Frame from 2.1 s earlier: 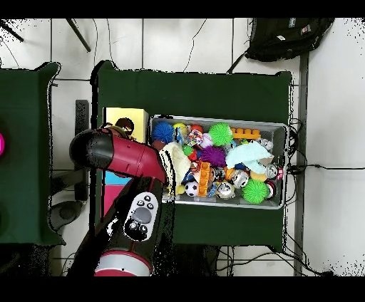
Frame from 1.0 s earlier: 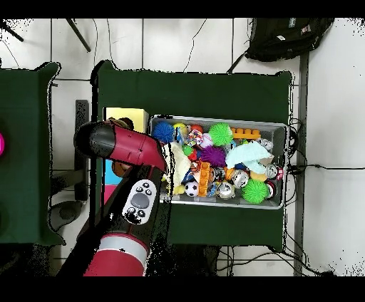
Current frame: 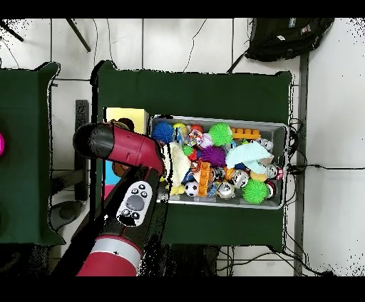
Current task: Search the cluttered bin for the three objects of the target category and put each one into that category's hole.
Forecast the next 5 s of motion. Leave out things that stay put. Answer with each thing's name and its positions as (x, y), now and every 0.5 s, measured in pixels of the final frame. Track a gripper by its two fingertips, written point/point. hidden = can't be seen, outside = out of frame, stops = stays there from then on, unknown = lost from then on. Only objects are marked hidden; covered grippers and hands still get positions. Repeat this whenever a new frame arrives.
gripper: (131, 131)/(131, 131) (130, 132)/(130, 132) (124, 133)/(124, 133) (121, 128)/(121, 128) (128, 121)/(128, 121) (147, 116)/(147, 116) (169, 116)/(169, 116) (177, 115)/(185, 122) (177, 117)/(187, 125) (174, 113)/(184, 120) (169, 113)/(179, 120)

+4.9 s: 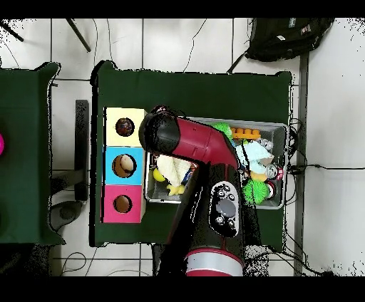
gripper: (170, 114)/(180, 121) (171, 112)/(182, 118) (174, 109)/(185, 116) (188, 103)/(199, 109) (199, 101)/(210, 107) (199, 102)/(210, 109) (197, 105)/(208, 111) (195, 108)/(206, 114) (194, 112)/(204, 118) (193, 116)/(203, 122) (189, 126)/(199, 132)

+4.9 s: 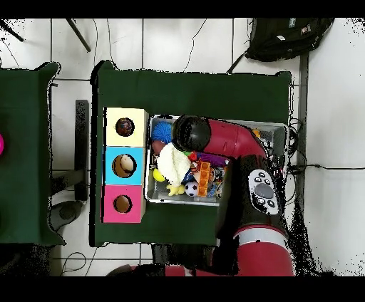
blue and silver wrapper: hidden hidden (181, 135) (181, 135) (181, 135) (181, 135) (181, 135) (181, 135) (180, 135) (175, 132) (167, 127)
gripper: (190, 123)/(200, 129) (189, 136)/(199, 141) (194, 141)/(204, 146) (197, 141)/(207, 146) (197, 135)/(207, 140) (197, 136)/(207, 140) (197, 137)/(206, 141) (201, 141)/(201, 141) (200, 140)/(200, 140) (196, 136)/(196, 136) (185, 132)/(185, 132)

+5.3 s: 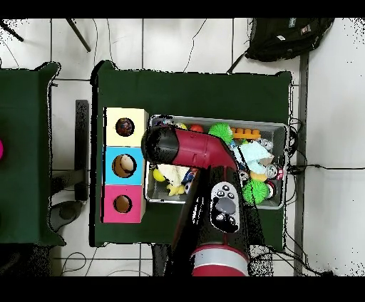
gripper: (178, 133)/(178, 133) (167, 135)/(167, 135) (161, 132)/(161, 132) (155, 127)/(155, 127) (141, 118)/(141, 118) (135, 114)/(135, 114) (136, 117)/(136, 117) (132, 122)/(132, 122) (128, 123)/(128, 123) stops

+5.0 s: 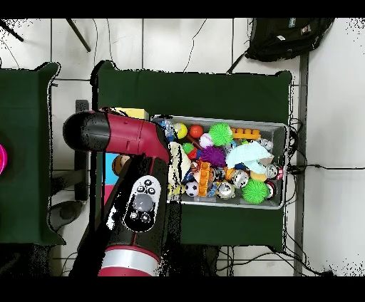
gripper: (127, 120)/(127, 120) (128, 120)/(128, 120) (131, 121)/(132, 121) (131, 117)/(141, 125) (134, 117)/(144, 124) (137, 111)/(148, 119) (155, 102)/(165, 111) (176, 108)/(186, 118) (191, 117)/(201, 126) (203, 118)/(213, 127) (213, 117)/(222, 126)

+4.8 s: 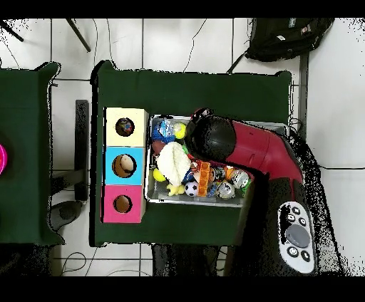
gripper: (207, 118)/(217, 126) (215, 118)/(225, 126) (221, 121)/(230, 129) (225, 125)/(235, 133) (230, 130)/(239, 137) (237, 136)/(246, 143) (237, 140)/(246, 147) (232, 146)/(242, 151) (230, 153)/(240, 157) (232, 155)/(242, 159) (241, 160)/(241, 160)

